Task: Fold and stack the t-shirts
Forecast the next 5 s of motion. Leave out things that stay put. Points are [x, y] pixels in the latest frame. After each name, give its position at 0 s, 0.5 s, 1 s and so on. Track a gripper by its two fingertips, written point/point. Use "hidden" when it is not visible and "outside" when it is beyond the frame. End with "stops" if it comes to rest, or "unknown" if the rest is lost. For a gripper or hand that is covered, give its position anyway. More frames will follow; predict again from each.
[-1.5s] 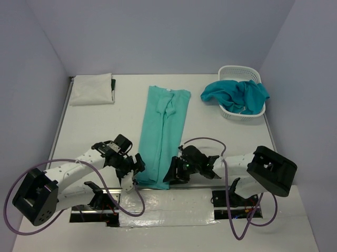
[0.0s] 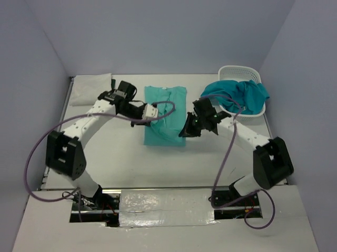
light turquoise t-shirt: [165, 116] [166, 114] [166, 113] [165, 112] [165, 112] [165, 112] [165, 112] [164, 111] [162, 106] stops
robot's left gripper: [151, 126]/[151, 126] [152, 115]/[152, 115] [150, 114]/[151, 116] [144, 107]/[148, 114] [144, 105]/[150, 111] [144, 105]/[149, 112] [140, 93]/[147, 100] [134, 94]/[141, 100] [134, 94]/[141, 100] [134, 95]/[141, 102] [147, 117]/[143, 132]
robot's right gripper: [180, 136]/[180, 136] [179, 122]/[179, 122] [183, 113]/[188, 116] [173, 121]/[173, 121] [163, 127]/[163, 127] [168, 106]/[168, 106] [180, 102]/[180, 102] [169, 129]/[169, 129] [168, 115]/[168, 115] [172, 102]/[172, 102] [180, 109]/[187, 112]

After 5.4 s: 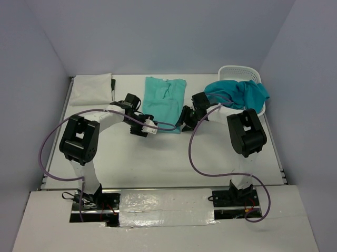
light turquoise t-shirt: [162, 106] [162, 106] [164, 110] [165, 118] [167, 129] [168, 139] [168, 136] [167, 128] [167, 126] stops
robot's left gripper: [149, 125]/[145, 135] [148, 127]/[145, 134] [144, 128]/[144, 128] [142, 141]/[142, 141] [139, 159]/[139, 159] [150, 141]/[150, 141] [152, 123]/[152, 123] [152, 116]/[152, 116] [141, 106]/[149, 115] [148, 105]/[149, 105] [147, 117]/[147, 117]
robot's right gripper: [175, 127]/[182, 130] [173, 129]/[179, 133] [174, 133]/[174, 133] [176, 146]/[176, 146] [182, 163]/[182, 163] [190, 146]/[190, 146] [190, 128]/[190, 128] [186, 117]/[186, 117] [186, 102]/[190, 105] [174, 110]/[174, 110] [182, 113]/[182, 113]

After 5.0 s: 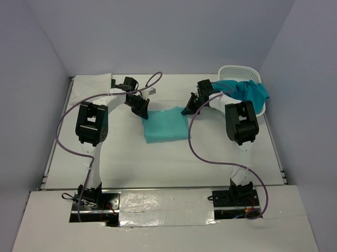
light turquoise t-shirt: [166, 125] [162, 122] [162, 122] [162, 123] [160, 120] [140, 102] [115, 84] [98, 84] [95, 85] stops
robot's left gripper: [148, 118]/[148, 118] [132, 93]/[143, 100] [133, 122]/[145, 122] [142, 125]/[149, 123] [148, 124]/[148, 124] [127, 93]/[127, 93] [106, 75]/[106, 75] [83, 79]/[83, 79] [80, 86]/[80, 86] [75, 84]/[87, 84] [89, 73]/[104, 80]
robot's right gripper: [182, 113]/[182, 113] [187, 111]/[190, 112] [180, 121]/[187, 124] [178, 124]/[184, 128] [177, 124]/[183, 128] [184, 117]/[191, 120] [188, 120]/[194, 122] [188, 121]/[195, 123] [189, 122]/[197, 124] [190, 118]/[197, 120] [190, 119]/[198, 121]

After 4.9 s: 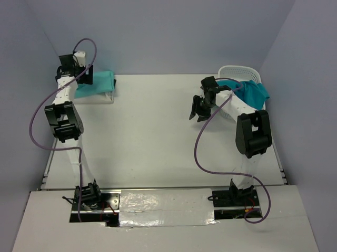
dark teal t-shirt: [237, 96] [237, 96] [237, 96] [237, 96] [237, 96] [237, 96] [237, 96] [237, 96] [237, 95] [216, 100] [183, 114]
robot's left gripper: [77, 77]/[92, 80] [108, 80]/[118, 91] [106, 92]/[106, 92] [103, 88]/[105, 91] [91, 71]/[102, 78] [82, 90]/[82, 90] [72, 92]/[76, 92] [64, 78]/[71, 77] [75, 76]/[82, 76] [77, 72]/[85, 73] [78, 74]/[86, 75]
robot's right gripper: [190, 119]/[198, 121] [190, 120]/[198, 122] [190, 121]/[197, 123] [190, 122]/[197, 124] [190, 122]/[198, 124] [190, 119]/[198, 121] [211, 86]/[221, 92] [231, 78]/[240, 88] [234, 86]/[234, 86] [248, 38]/[248, 38] [172, 77]/[179, 75]

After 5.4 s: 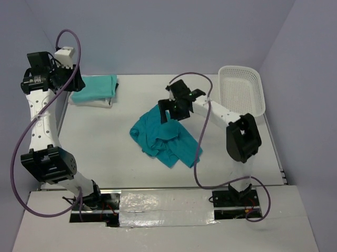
dark teal t-shirt: [165, 137] [165, 137] [165, 137] [166, 137] [166, 142] [167, 147] [168, 149] [168, 149] [166, 144] [165, 137] [164, 131]
robot's left gripper: [77, 83]/[85, 84] [82, 107]/[90, 108] [79, 107]/[87, 108] [78, 104]/[87, 105] [75, 81]/[84, 82] [95, 77]/[103, 79] [152, 135]/[154, 143] [147, 181]/[142, 194] [148, 183]/[148, 183] [121, 123]/[121, 123] [84, 116]/[89, 115]
robot's right gripper: [162, 122]/[177, 119] [146, 155]/[156, 142] [146, 155]/[149, 149] [140, 138]/[140, 138] [175, 48]/[175, 48] [153, 86]/[166, 86] [189, 115]/[206, 116] [192, 154]/[206, 158] [198, 151]/[198, 151] [202, 146]/[202, 146] [198, 143]/[198, 143]

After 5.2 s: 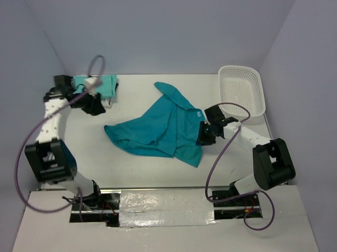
dark teal t-shirt: [163, 128] [164, 129] [163, 129] [158, 113] [149, 85] [151, 98] [155, 133] [148, 121] [152, 66] [157, 95] [159, 127]
robot's left gripper: [101, 108]/[106, 111] [115, 140]/[117, 148] [113, 144]/[113, 144] [105, 124]/[105, 124] [89, 67]/[89, 67] [87, 82]/[87, 82] [88, 158]/[88, 158] [94, 78]/[94, 78] [84, 27]/[84, 27] [91, 95]/[91, 95] [94, 152]/[94, 152]
robot's right gripper: [196, 144]/[199, 144] [195, 152]/[207, 155] [189, 160]/[200, 163] [193, 156]/[193, 156] [210, 51]/[210, 51] [210, 113]/[210, 113] [204, 183]/[204, 183] [196, 83]/[196, 83] [220, 31]/[220, 31] [206, 123]/[206, 123] [203, 162]/[203, 162]

